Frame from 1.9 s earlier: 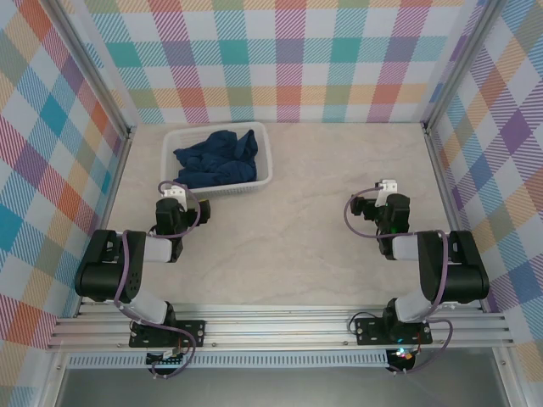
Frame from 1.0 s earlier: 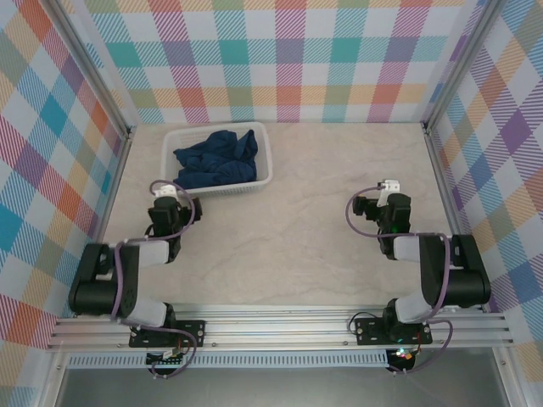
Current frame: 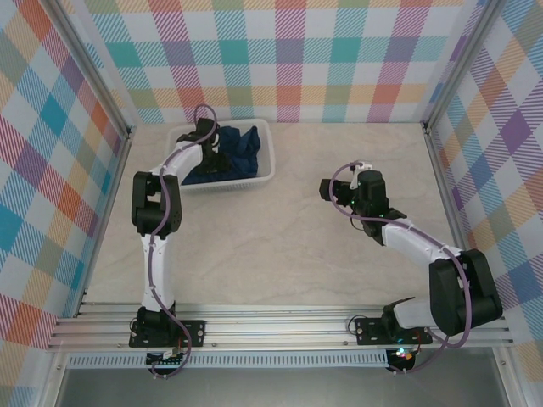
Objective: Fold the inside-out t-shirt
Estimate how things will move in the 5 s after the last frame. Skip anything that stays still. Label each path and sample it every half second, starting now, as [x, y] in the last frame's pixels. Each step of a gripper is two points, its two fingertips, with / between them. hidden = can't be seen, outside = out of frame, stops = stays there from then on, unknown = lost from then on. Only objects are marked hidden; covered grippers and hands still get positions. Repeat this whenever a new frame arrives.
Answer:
navy blue t-shirt: [223, 156] [260, 105] [297, 134] [319, 206] [319, 206] [319, 206] [319, 206] [319, 206] [316, 183] [312, 145] [291, 143]
white plastic basket: [220, 154] [220, 153] [220, 153] [220, 153] [218, 152] [149, 166] [133, 160] [138, 157] stops
robot's left gripper: [213, 171]/[225, 169] [212, 107]/[214, 107] [305, 127]/[307, 127] [266, 165]/[293, 176] [234, 177]/[247, 188] [186, 163]/[191, 165] [164, 134]/[176, 139] [208, 147]/[228, 147] [272, 202]/[285, 205] [250, 134]/[251, 134] [177, 80]/[177, 80]
robot's right gripper: [325, 182]/[352, 185] [334, 177]/[362, 180] [370, 158]/[405, 166] [353, 171]/[386, 175] [336, 178]/[365, 180] [332, 180]/[361, 182] [328, 184]/[356, 187] [346, 186]/[369, 190] [352, 193]/[354, 193] [370, 127]/[370, 127] [392, 90]/[392, 90]

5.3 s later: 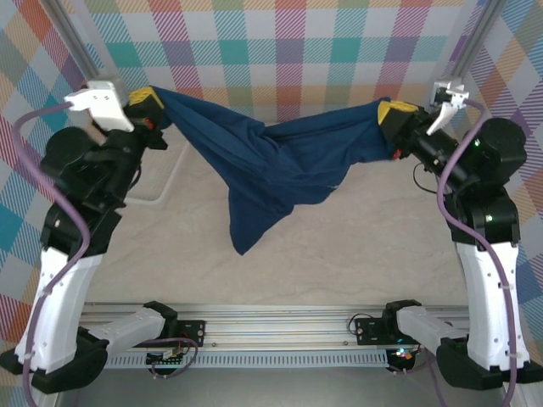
navy blue t-shirt: [271, 157] [287, 169] [293, 203] [292, 203] [291, 199] [290, 185] [298, 158] [295, 179] [291, 199] [288, 216] [288, 216]
robot's left gripper: [150, 89]/[151, 89] [190, 75]/[191, 75] [235, 155]/[235, 155] [248, 205]/[271, 213] [279, 244]/[287, 251] [254, 191]/[255, 191] [194, 122]/[195, 122] [212, 129]/[212, 129] [235, 175]/[235, 175] [234, 173]/[234, 173] [232, 171]/[233, 171]
robot's right gripper: [383, 104]/[383, 104] [367, 97]/[371, 98] [316, 191]/[335, 191] [342, 201]/[360, 205] [349, 184]/[366, 189] [363, 153]/[363, 153] [393, 110]/[393, 110] [375, 125]/[376, 125] [316, 205]/[330, 201] [291, 226]/[302, 216] [292, 217]/[293, 216]

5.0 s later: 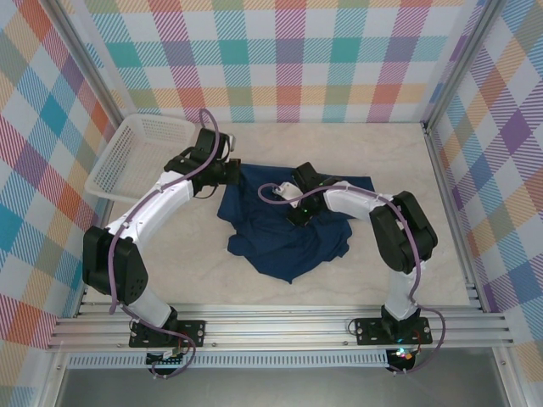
navy blue t-shirt: [288, 216] [283, 201] [279, 190] [275, 195] [270, 205] stops
robot's left gripper: [233, 171]/[233, 171] [217, 155]/[217, 155] [145, 132]/[145, 132] [177, 100]/[177, 100] [207, 130]/[226, 128] [218, 200]/[237, 196] [241, 226]/[260, 226] [269, 249]/[285, 261] [269, 266]/[282, 286] [270, 270]/[275, 280] [272, 270]/[275, 274]
robot's right gripper: [292, 218]/[294, 216] [326, 162]/[326, 162] [397, 138]/[397, 138] [375, 101]/[375, 101] [324, 116]/[336, 110] [317, 182]/[330, 181] [339, 172]/[351, 177] [356, 155]/[367, 159] [355, 152]/[368, 156] [353, 153]/[365, 157] [352, 157]/[364, 162]

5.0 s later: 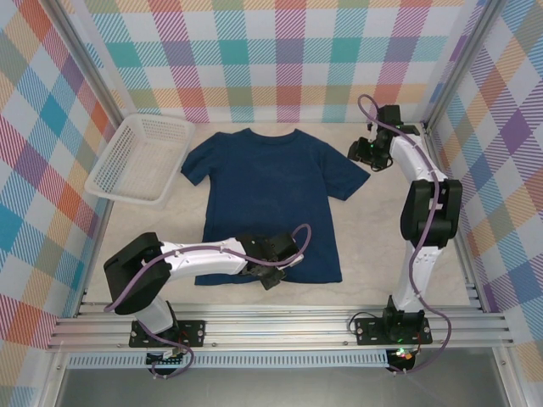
navy blue t-shirt: [270, 204] [270, 204] [270, 204] [270, 204] [270, 201] [271, 198] [271, 197] [271, 195] [271, 194] [271, 189] [272, 184]
robot's left gripper: [272, 269]/[275, 274] [268, 267]/[273, 275] [269, 269]/[270, 270] [268, 265]/[271, 269] [270, 262]/[270, 262] [265, 204]/[265, 204] [260, 208]/[260, 208] [256, 206]/[256, 206] [262, 197]/[262, 197] [258, 195]/[258, 195] [264, 190]/[264, 190]
robot's right gripper: [352, 157]/[364, 162] [352, 155]/[364, 160] [351, 156]/[363, 160] [351, 159]/[363, 164] [346, 170]/[358, 175] [292, 245]/[297, 239] [262, 251]/[262, 250] [269, 225]/[269, 225] [262, 230]/[263, 229] [273, 206]/[276, 205] [257, 202]/[263, 199]

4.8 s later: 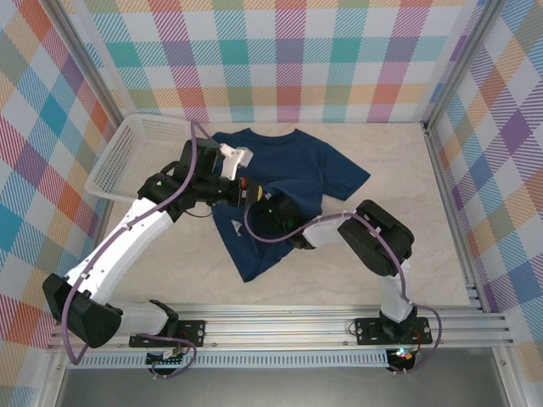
navy blue t-shirt: [271, 187] [272, 182] [273, 180] [275, 175] [277, 178] [277, 178] [277, 177] [273, 184] [275, 180] [281, 168] [286, 167]
robot's left gripper: [260, 192]/[260, 192] [267, 183]/[267, 183] [262, 184]/[262, 184] [266, 170]/[266, 170] [265, 168]/[265, 168] [266, 167]/[266, 167] [253, 156]/[253, 157] [204, 140]/[204, 140] [199, 147]/[200, 147] [207, 173]/[207, 173] [215, 215]/[222, 212]
robot's right gripper: [267, 208]/[271, 206] [252, 196]/[260, 193] [257, 183]/[266, 182] [260, 182]/[273, 182] [271, 183]/[286, 178] [268, 182]/[283, 169] [277, 177]/[285, 170] [290, 190]/[290, 190] [284, 194]/[284, 194] [290, 151]/[290, 151] [308, 125]/[308, 125]

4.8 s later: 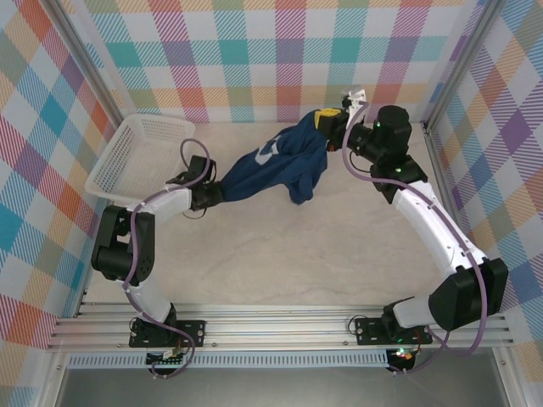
navy blue t-shirt: [285, 161] [287, 175] [288, 188] [292, 199] [300, 204] [308, 209] [305, 204] [284, 184] [278, 194] [272, 205] [266, 204]
robot's left gripper: [212, 198]/[212, 198] [223, 192]/[240, 184] [277, 175]/[286, 176] [249, 172]/[251, 171] [240, 190]/[255, 187] [284, 173]/[301, 176] [309, 182]/[309, 182] [242, 121]/[242, 121] [211, 142]/[211, 142] [235, 149]/[235, 148] [250, 149]/[250, 149]
robot's right gripper: [316, 114]/[316, 114] [300, 139]/[300, 139] [298, 146]/[299, 146] [326, 143]/[327, 143] [319, 156]/[319, 156] [318, 163]/[318, 162] [318, 163]/[318, 163] [335, 168]/[335, 168] [355, 185]/[356, 185] [324, 212]/[330, 210] [295, 196]/[305, 188]

